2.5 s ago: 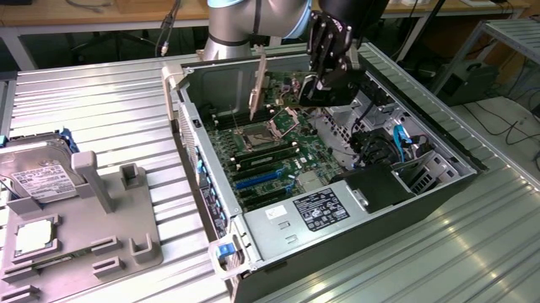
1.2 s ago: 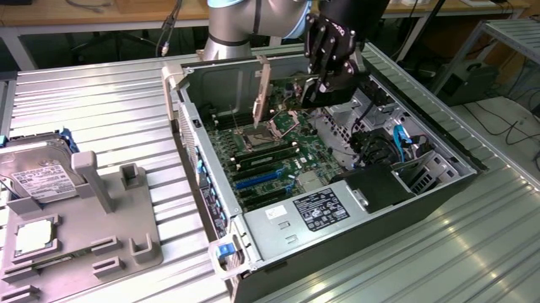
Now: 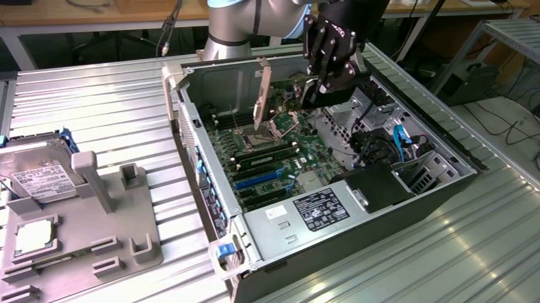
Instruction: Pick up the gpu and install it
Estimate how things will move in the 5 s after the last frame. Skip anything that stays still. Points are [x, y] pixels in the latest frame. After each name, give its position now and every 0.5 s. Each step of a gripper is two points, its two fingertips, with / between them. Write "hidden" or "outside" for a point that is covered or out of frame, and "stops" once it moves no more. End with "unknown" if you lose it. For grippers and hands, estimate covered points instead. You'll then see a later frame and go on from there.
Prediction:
green graphics card: [305, 93] [305, 93] [305, 93] [305, 93] [304, 96] [303, 100] [303, 101] [302, 103] [302, 105] stops
gripper: [311, 91]/[316, 100] [311, 91]/[316, 100] [311, 91]/[316, 100] [311, 91]/[316, 100] [310, 93]/[316, 101] [309, 97]/[314, 105] [308, 100]/[313, 108] [308, 102]/[313, 110] [307, 103]/[312, 111] stops

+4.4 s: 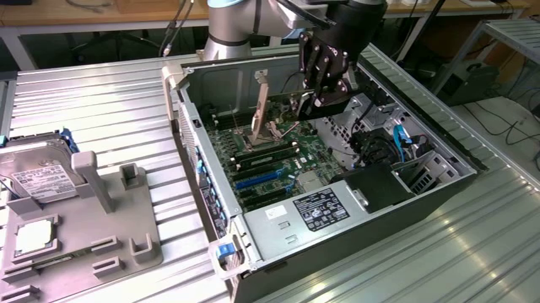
green graphics card: [301, 106] [301, 108] [300, 109] [299, 111] [299, 113] [299, 114] [298, 116] [298, 117] stops
gripper: [307, 104]/[312, 112] [306, 106]/[311, 114] [306, 107]/[311, 115] [305, 109]/[310, 117] [305, 110]/[310, 118] [304, 112]/[309, 120] [304, 114]/[309, 122] [303, 115]/[308, 123] stops

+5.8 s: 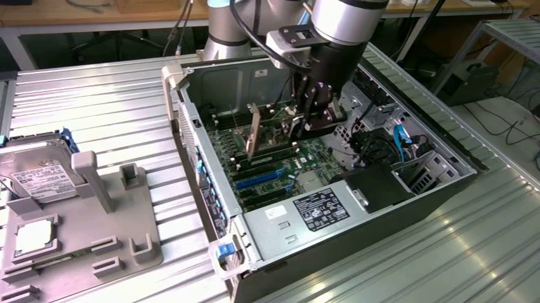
green graphics card: [292, 128] [290, 132] [287, 136] [284, 140] [280, 144] [276, 148] [272, 152] [270, 155] [268, 158] [266, 161] [264, 164]
gripper: [299, 126]/[303, 134] [296, 130]/[301, 137] [293, 132]/[297, 140] [290, 136]/[295, 144] [288, 140]/[293, 148] [285, 143]/[290, 150] [283, 144]/[287, 152] [275, 153]/[279, 160] [269, 158]/[273, 166] stops

